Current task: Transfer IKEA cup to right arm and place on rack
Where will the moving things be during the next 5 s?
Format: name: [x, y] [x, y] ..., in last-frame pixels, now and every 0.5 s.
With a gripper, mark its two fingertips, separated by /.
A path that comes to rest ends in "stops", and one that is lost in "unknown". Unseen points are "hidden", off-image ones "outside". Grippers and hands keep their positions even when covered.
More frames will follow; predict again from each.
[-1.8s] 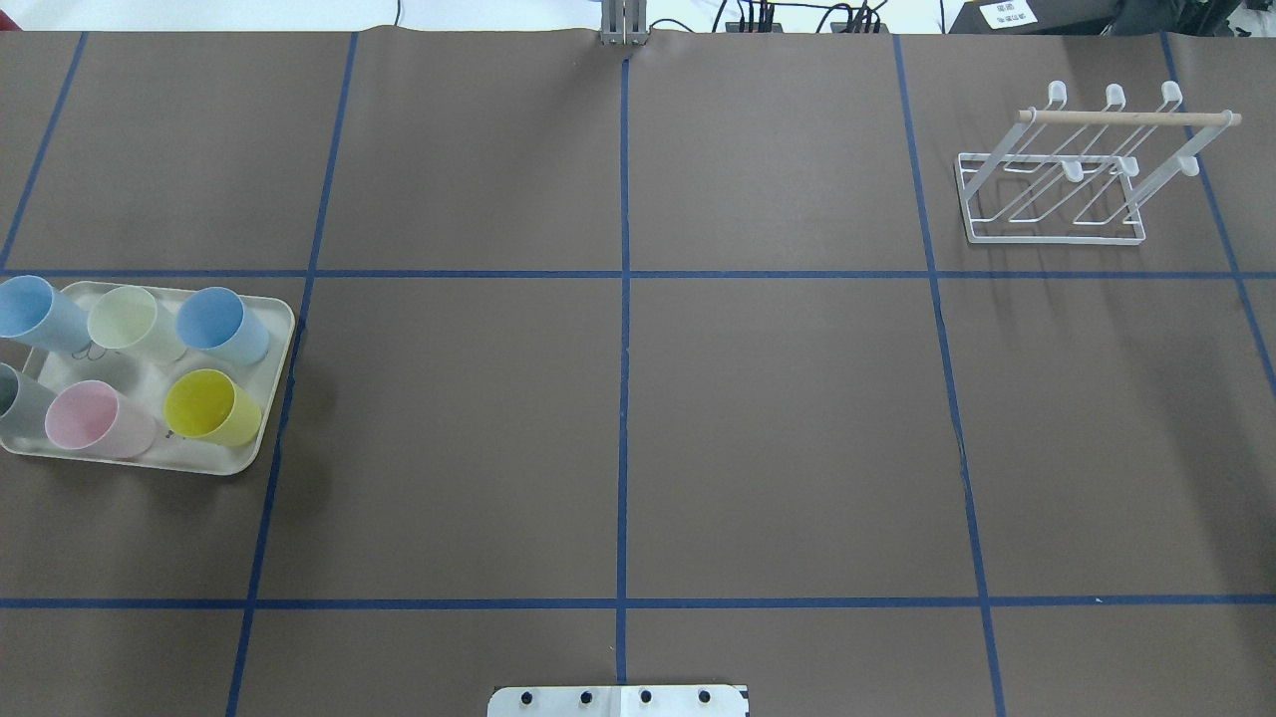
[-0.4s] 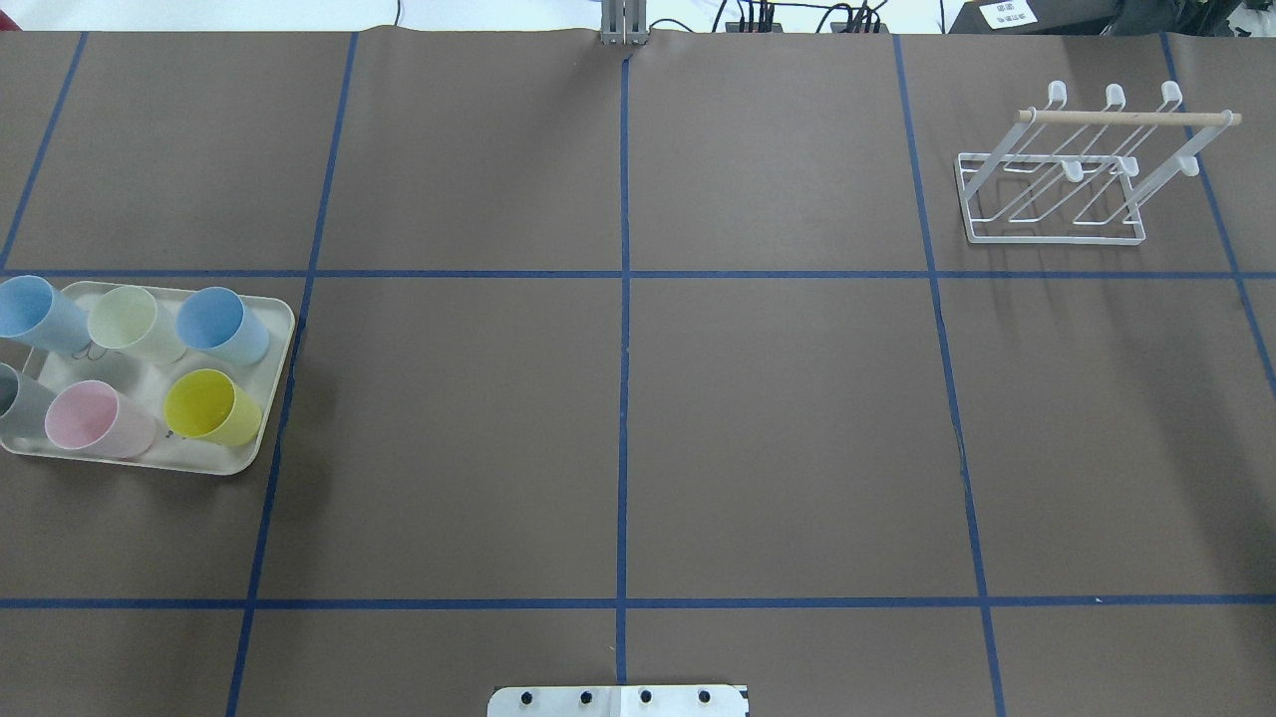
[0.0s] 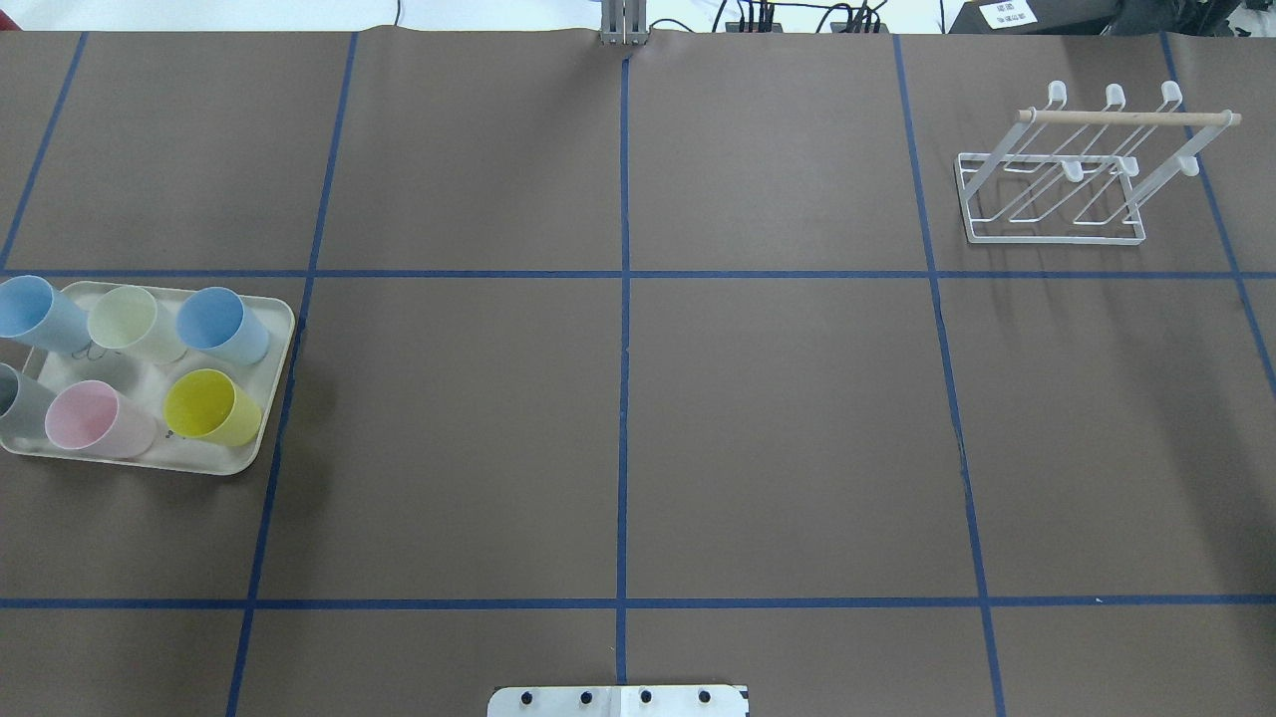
grey cup: [12, 400] [12, 400] [12, 400] [12, 400] [12, 400] [12, 400] [10, 391] [5, 382] [1, 353] [6, 292] [134, 257]
robot's left gripper: outside outside outside outside outside outside outside outside outside outside [76, 252]/[78, 250]
robot's right gripper: outside outside outside outside outside outside outside outside outside [1225, 326]/[1268, 300] [1099, 245]/[1150, 229]

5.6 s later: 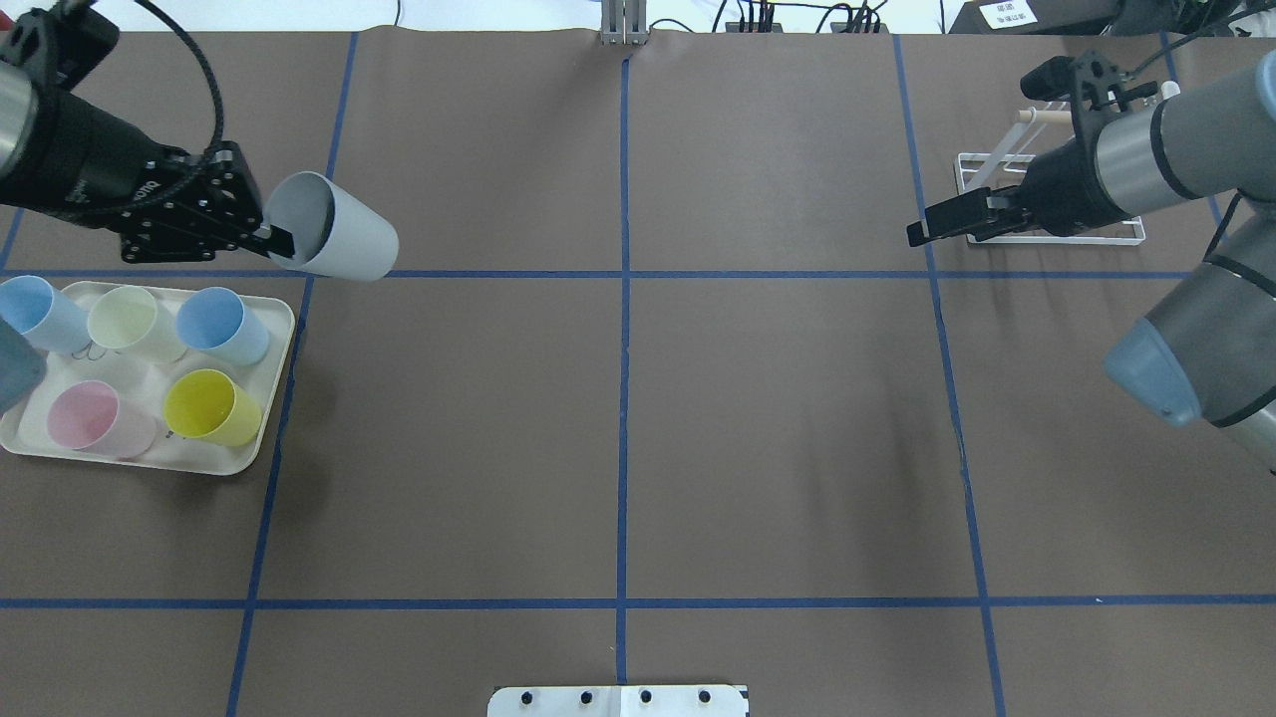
grey cup: [331, 227] [411, 268] [490, 306] [533, 290] [539, 253] [527, 228] [525, 225] [525, 224] [528, 227] [536, 240] [540, 246]
robot's left gripper: [294, 253]/[296, 251] [420, 318]/[422, 317] [449, 332]/[451, 330] [495, 325]/[497, 323] [506, 296]/[507, 293] [492, 281]/[492, 277] [484, 285]/[484, 281] [489, 285]/[489, 281] [491, 288]/[491, 284] [498, 299]/[498, 295] [502, 307]/[502, 303]
robot's right gripper: [908, 238]/[968, 233] [805, 243]/[865, 250] [733, 252]/[788, 268] [679, 274]/[723, 297] [638, 259]/[668, 300] [602, 256]/[623, 307] [601, 230]/[614, 293] [591, 224]/[598, 292] [588, 215]/[590, 285] [580, 211]/[582, 282] [577, 212]/[578, 283]

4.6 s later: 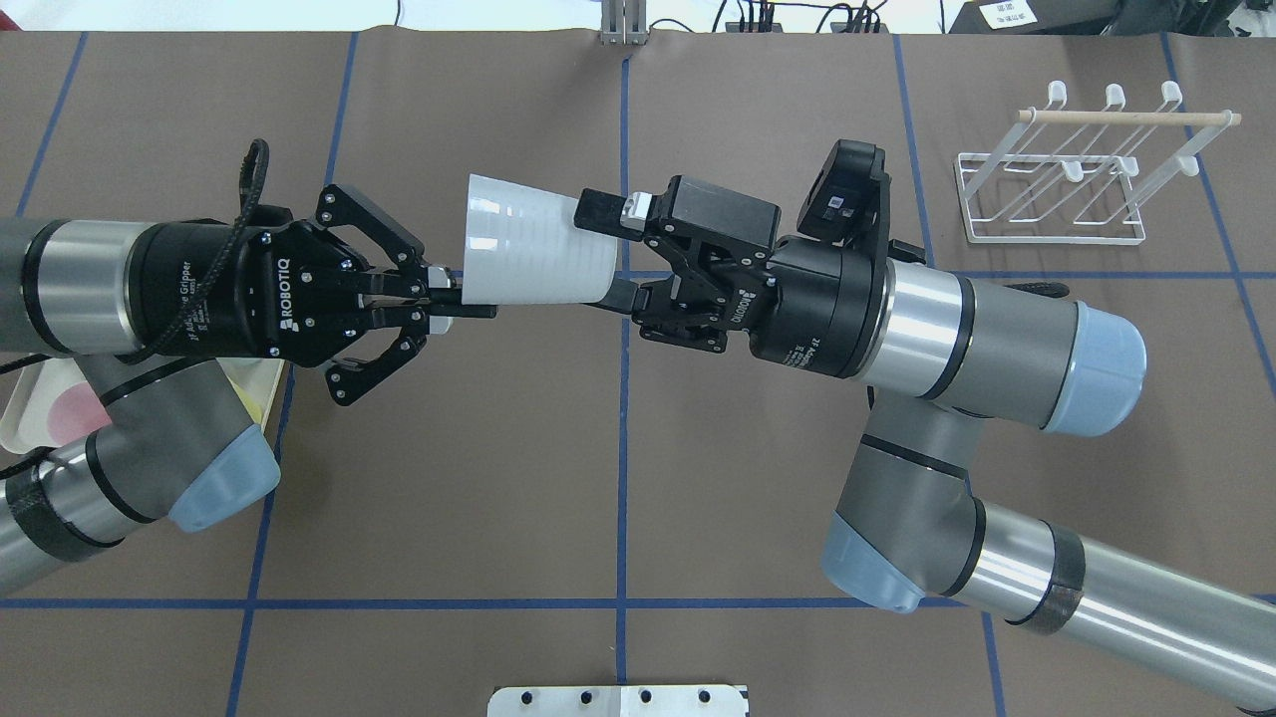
grey cup: [538, 243] [540, 247] [542, 252] [542, 253] [537, 259] [595, 258] [667, 255] [769, 224] [943, 123] [1076, 112] [1109, 127]
robot's left gripper: [500, 303]/[500, 299] [502, 308]/[502, 303] [504, 312]/[504, 308] [505, 314]/[505, 310] [511, 339]/[512, 311] [481, 377]/[481, 252] [404, 341]/[396, 215] [362, 301]/[374, 210] [312, 253]/[345, 180] [257, 228]/[305, 167] [238, 227]/[292, 171]
robot's right gripper: [579, 211]/[581, 282] [576, 212]/[578, 282] [576, 209]/[577, 279] [566, 215]/[566, 274] [558, 217]/[559, 269] [576, 226]/[573, 275] [649, 217]/[642, 260] [766, 203]/[782, 222] [950, 84]/[982, 105] [1069, 74]/[1119, 81] [1114, 117]/[1172, 118]

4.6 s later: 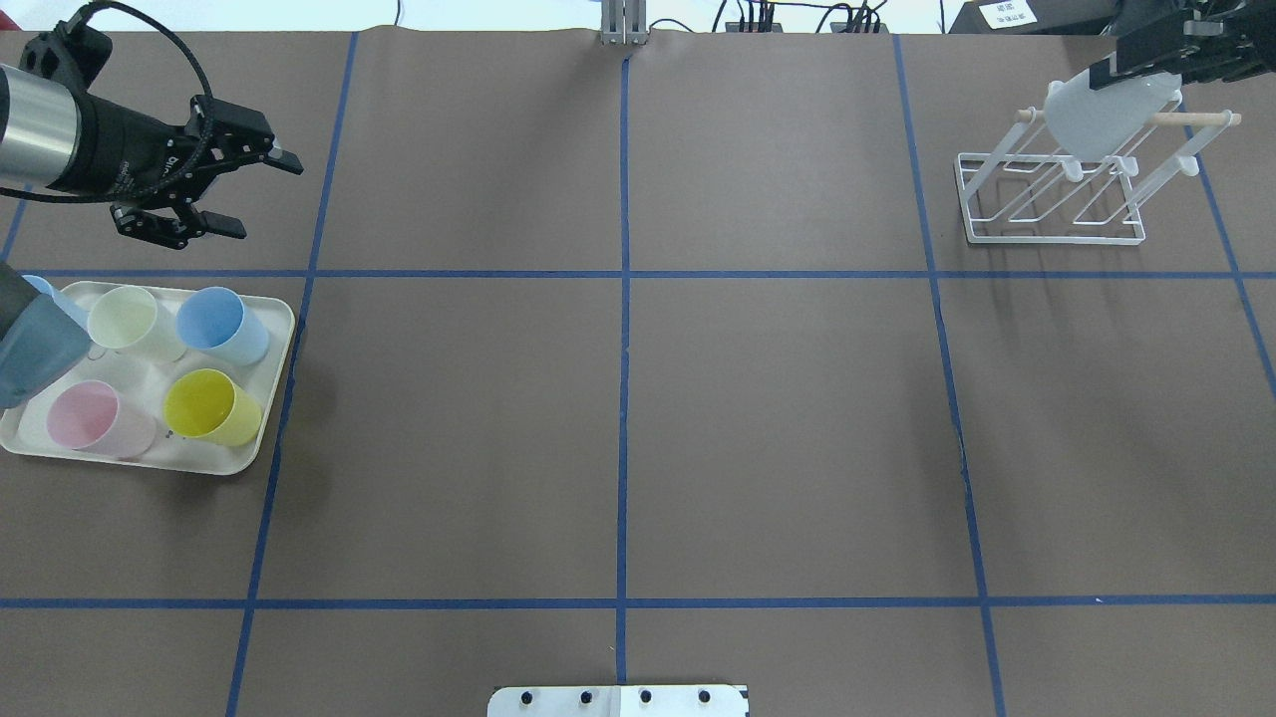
grey cup: [1107, 112] [1110, 131] [1114, 151] [1114, 168] [1104, 170] [1094, 173] [1079, 178] [1065, 184] [1054, 192] stops
robot's left gripper: [247, 226]/[298, 168] [237, 227]/[292, 171] [237, 229]/[291, 174] [237, 229]/[292, 174] [238, 227]/[292, 171] [237, 224]/[291, 168] [237, 224]/[291, 167] [237, 225]/[291, 168] [234, 229]/[289, 173] [132, 308]/[198, 266] [5, 375]/[84, 351]
robot's right gripper: [1093, 81]/[1145, 85] [1114, 124]/[1172, 125] [1111, 144]/[1168, 145] [1092, 138]/[1148, 138] [1085, 137]/[1139, 136] [1074, 147]/[1127, 146] [1058, 156]/[1109, 153] [1051, 159]/[1103, 155] [1047, 156]/[1107, 151] [1053, 142]/[1113, 138] [1061, 148]/[1124, 144]

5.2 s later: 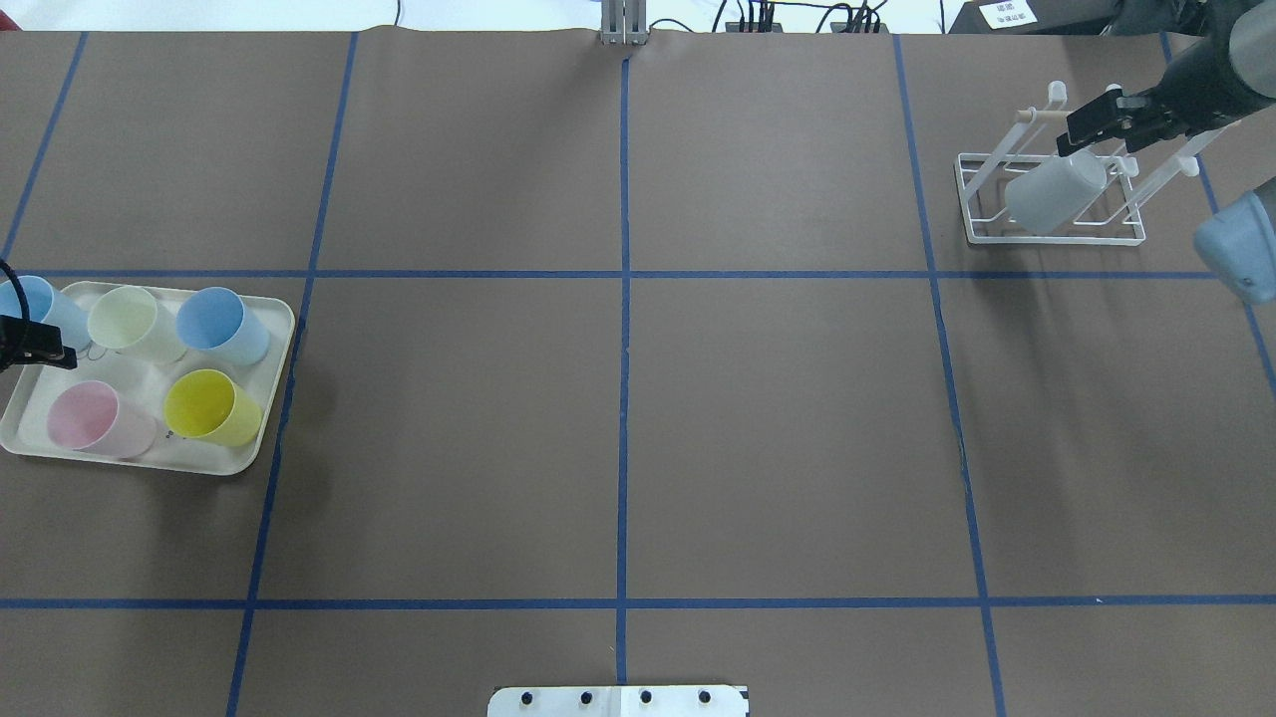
pink cup: [102, 420] [102, 420] [102, 420] [102, 420] [83, 411] [53, 397] [148, 322] [319, 269] [414, 239] [510, 209] [586, 183]
robot's left gripper: outside/[72, 359] outside/[67, 372] [8, 408]/[79, 391] [41, 425]/[83, 416] [70, 430]/[72, 430] [9, 407]/[11, 406] [103, 327]/[105, 326] [278, 291]/[280, 289] [455, 321]/[457, 318] [516, 284]/[517, 281] [539, 224]/[539, 220]
robot's right gripper: [1062, 150]/[1124, 146] [1065, 158]/[1129, 153] [1061, 163]/[1125, 159] [1053, 166]/[1117, 162] [1048, 161]/[1113, 157] [1044, 158]/[1108, 156] [995, 165]/[1057, 172] [904, 182]/[950, 210] [858, 170]/[891, 211] [780, 129]/[796, 198] [715, 147]/[720, 223]

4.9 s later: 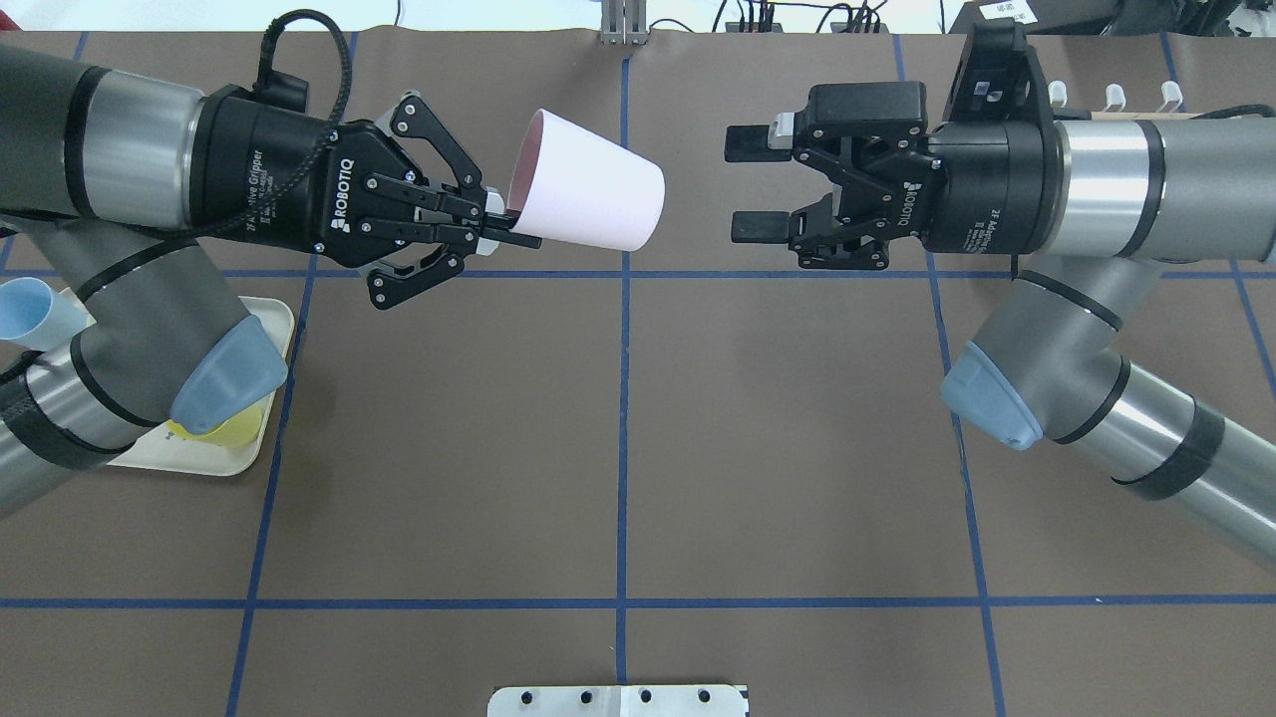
pink cup: [586, 185] [587, 175] [588, 165] [591, 160] [604, 174] [616, 187] [625, 195] [626, 195] [633, 192] [678, 185] [805, 161]
robot's left gripper: [541, 233]/[542, 230] [528, 193]/[528, 189] [536, 202]/[536, 198] [554, 226]/[554, 222] [567, 251]/[568, 247] [576, 256]/[576, 251] [586, 260]/[586, 256] [585, 262]/[585, 256] [568, 302]/[570, 210] [445, 277]/[438, 135] [327, 258]/[338, 156]
robot's right gripper: [725, 148]/[731, 223] [701, 130]/[701, 212] [680, 129]/[678, 213] [666, 133]/[665, 217] [655, 144]/[653, 229] [652, 147]/[649, 231] [651, 152]/[648, 235] [647, 161]/[643, 231] [654, 162]/[649, 231] [697, 136]/[693, 203] [816, 142]/[834, 176]

